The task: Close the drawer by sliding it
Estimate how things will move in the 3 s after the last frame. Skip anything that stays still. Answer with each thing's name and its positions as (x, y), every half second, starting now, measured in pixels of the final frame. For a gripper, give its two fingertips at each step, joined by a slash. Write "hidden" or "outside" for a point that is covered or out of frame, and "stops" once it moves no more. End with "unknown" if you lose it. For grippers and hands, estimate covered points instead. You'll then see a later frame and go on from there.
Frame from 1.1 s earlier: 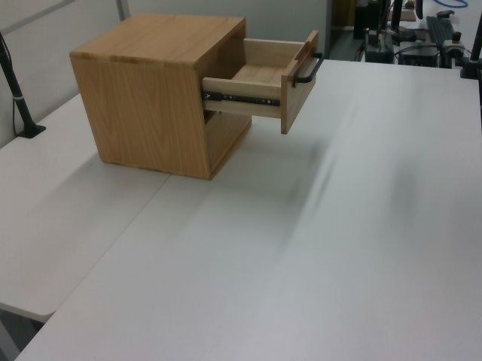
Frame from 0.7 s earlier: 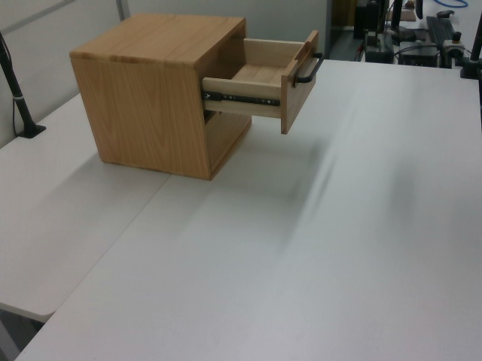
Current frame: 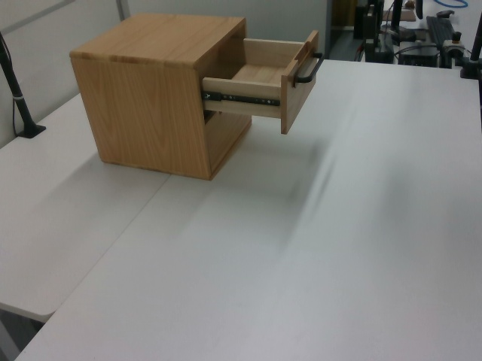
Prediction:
wooden drawer with black handle: (262, 81) (262, 81) (258, 80) (228, 77) (202, 75) (190, 73) (188, 73)
gripper: (373, 46)/(370, 53) (355, 69)/(354, 72) (318, 75)/(317, 76) (285, 74)/(284, 74) (252, 76)/(252, 76) (233, 75)/(233, 75) (238, 70)/(238, 70)

